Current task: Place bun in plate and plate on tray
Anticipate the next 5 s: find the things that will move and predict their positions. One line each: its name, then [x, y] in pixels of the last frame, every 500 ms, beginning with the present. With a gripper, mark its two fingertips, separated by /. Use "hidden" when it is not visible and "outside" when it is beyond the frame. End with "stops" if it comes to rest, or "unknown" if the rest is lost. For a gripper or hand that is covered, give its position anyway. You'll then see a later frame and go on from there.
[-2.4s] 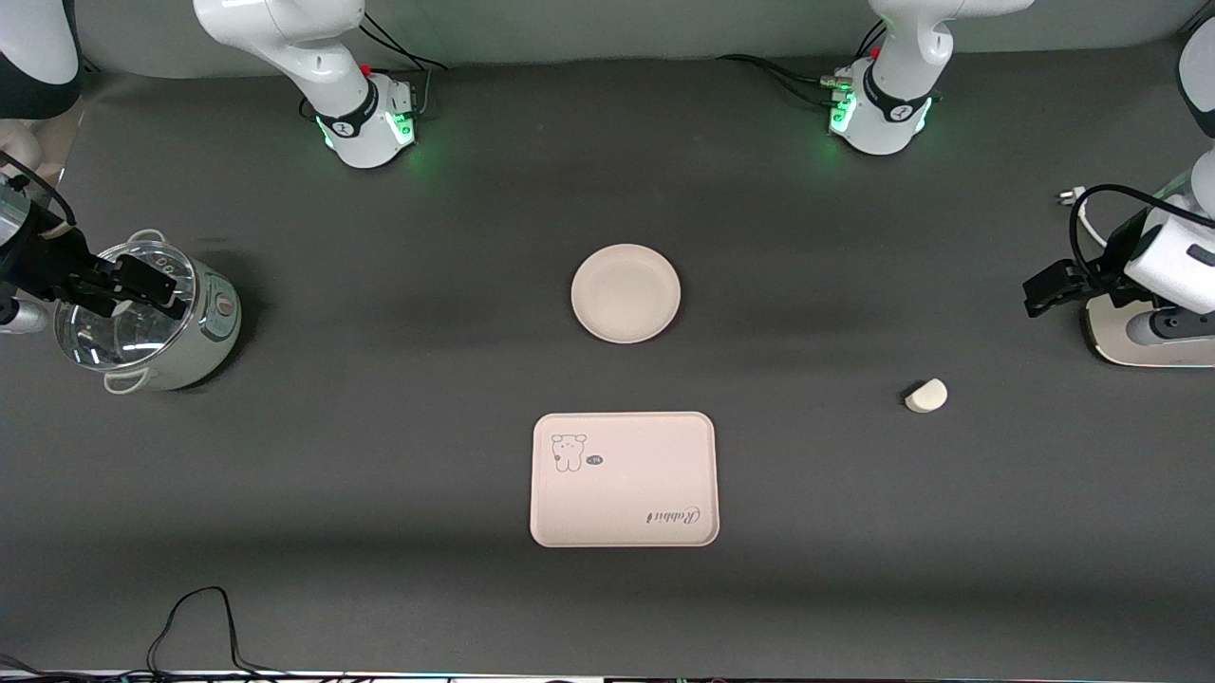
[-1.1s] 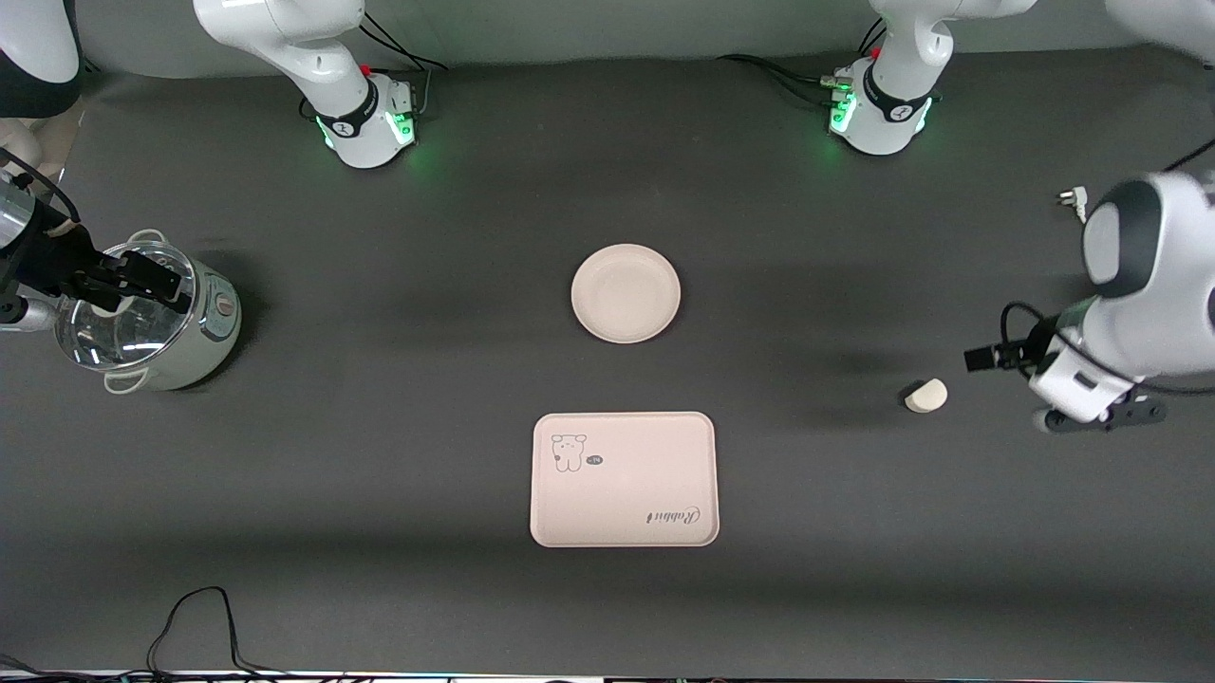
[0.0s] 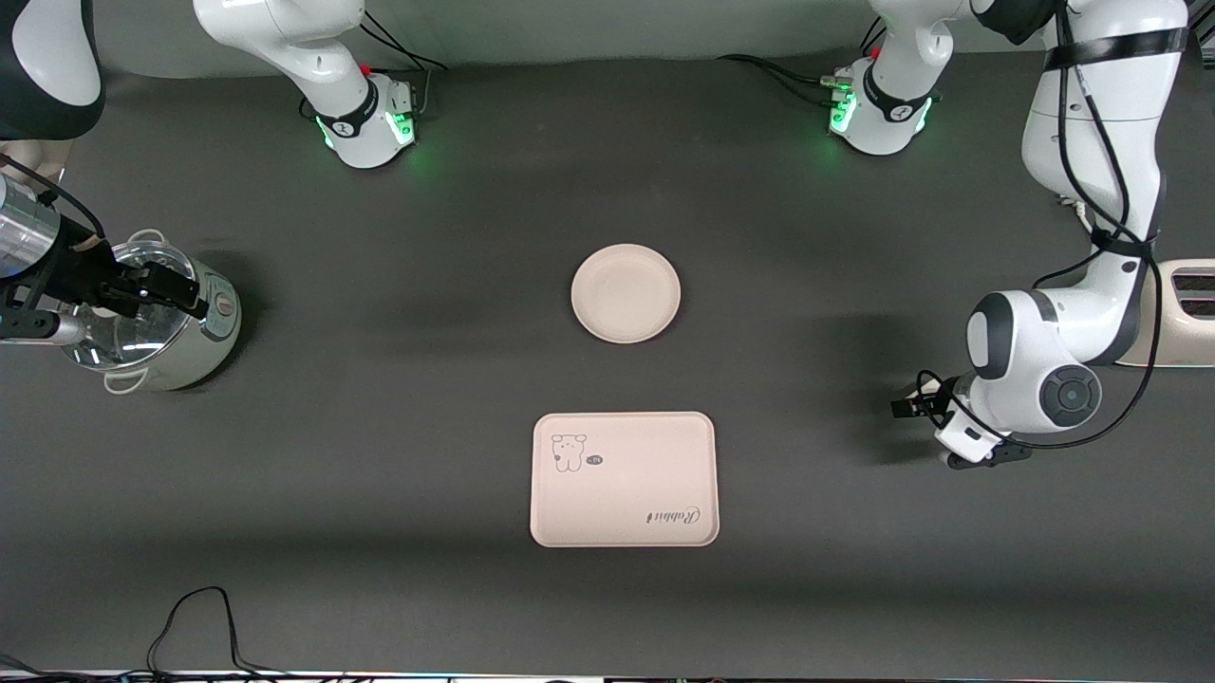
white bun: [926, 397] [928, 395] [945, 381] [953, 325] [961, 269] hidden hidden hidden hidden hidden hidden
robot's left gripper: [900, 406]/[949, 397] [906, 402]/[933, 398] [930, 385]/[940, 384] [1001, 301]/[1013, 299] [1017, 247]/[1030, 245] [827, 269]/[838, 265] [661, 273]/[672, 269] [629, 293]/[639, 289] [616, 305]/[635, 296] [605, 309]/[648, 289] [605, 310]/[649, 289]
robot's right gripper: [139, 311]/[203, 313] [150, 313]/[214, 313] [152, 314]/[216, 314] [180, 319]/[244, 316] [238, 323]/[299, 315] [251, 323]/[313, 314] [301, 324]/[361, 310] [350, 350]/[407, 335] [367, 350]/[423, 335] [388, 352]/[443, 337] [407, 357]/[461, 342]

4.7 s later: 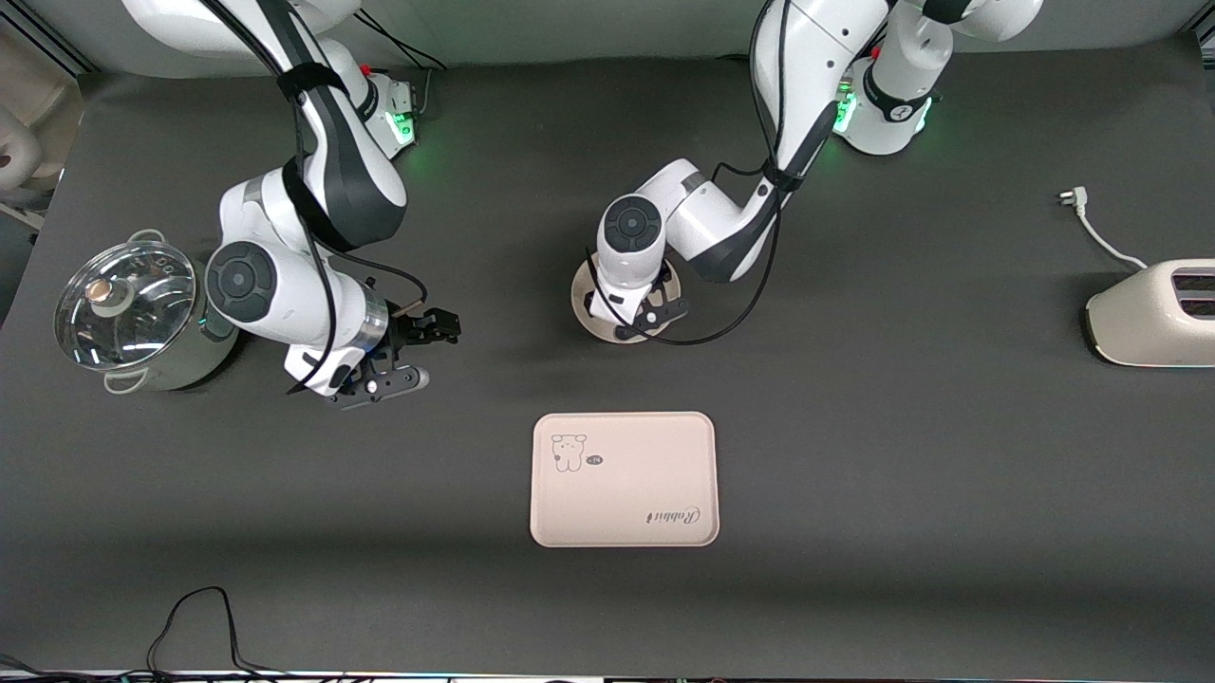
white bun: hidden hidden [623, 281] [623, 281] [623, 281] [623, 281] [623, 281] [615, 292] [605, 307] [595, 322] [602, 392]
round beige plate: [625, 292] [625, 292] [625, 292] [625, 292] [625, 292] [625, 293] [625, 294] [616, 306] [604, 323] [593, 339] [602, 412]
robot's left gripper: [605, 309]/[648, 289] [616, 314]/[660, 291] [778, 365]/[831, 335] [951, 386]/[1013, 361] [1023, 306]/[1099, 290] [1057, 286]/[1135, 273] [1050, 285]/[1128, 274] [1040, 285]/[1119, 275] [1042, 289]/[1124, 281] [1068, 286]/[1157, 279] [1072, 277]/[1162, 270]
robot's right gripper: [397, 353]/[451, 338] [427, 364]/[478, 351] [492, 359]/[541, 344] [532, 344]/[578, 334] [551, 317]/[596, 310] [561, 305]/[595, 299] [570, 301]/[579, 299] [567, 308]/[572, 307] [548, 317]/[550, 316] [528, 344]/[531, 344] [523, 412]/[526, 411]

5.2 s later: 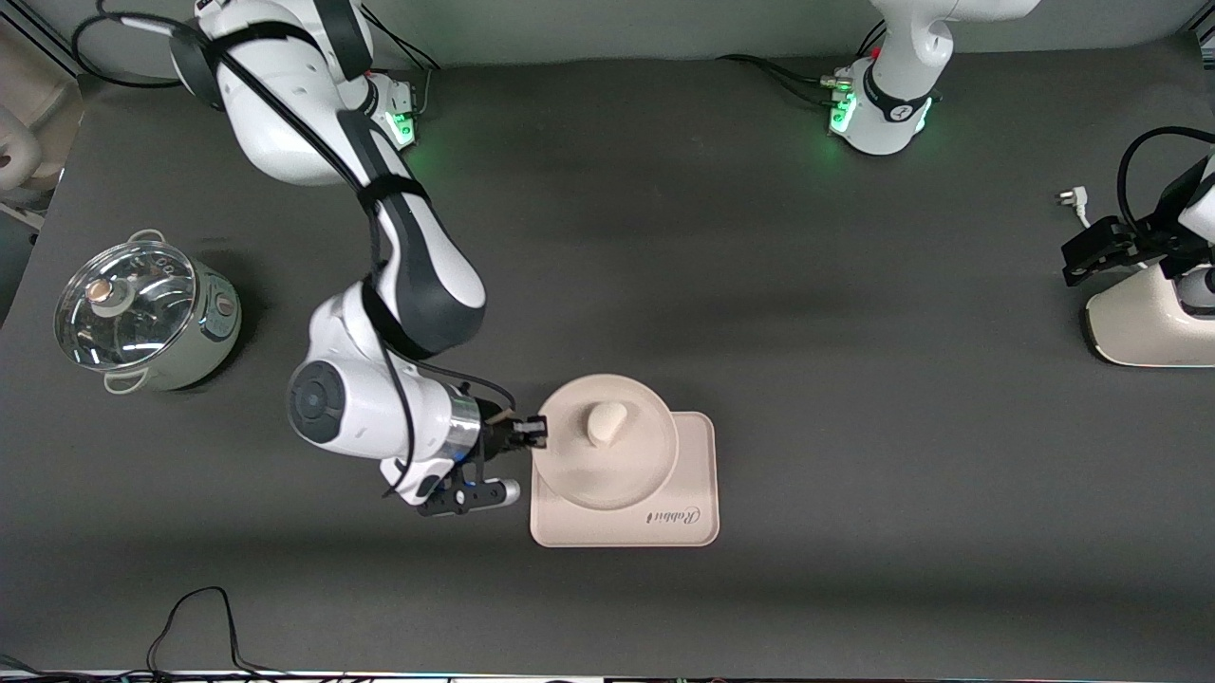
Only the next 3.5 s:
white bun: [606, 421] [618, 445] [630, 469] [641, 469] stops
round beige plate: [606, 442] [616, 465] [627, 488] stops
robot's left gripper: [1071, 278]/[1161, 271] [1069, 278]/[1158, 272] [1038, 279]/[1121, 275] [1025, 264]/[1108, 262] stops
robot's right gripper: [539, 442]/[542, 442] [572, 479]/[575, 479] [572, 483]/[574, 483] [562, 485]/[591, 483] [475, 499]/[528, 495] [281, 451]/[347, 453] [148, 398]/[215, 405] [113, 354]/[178, 361]

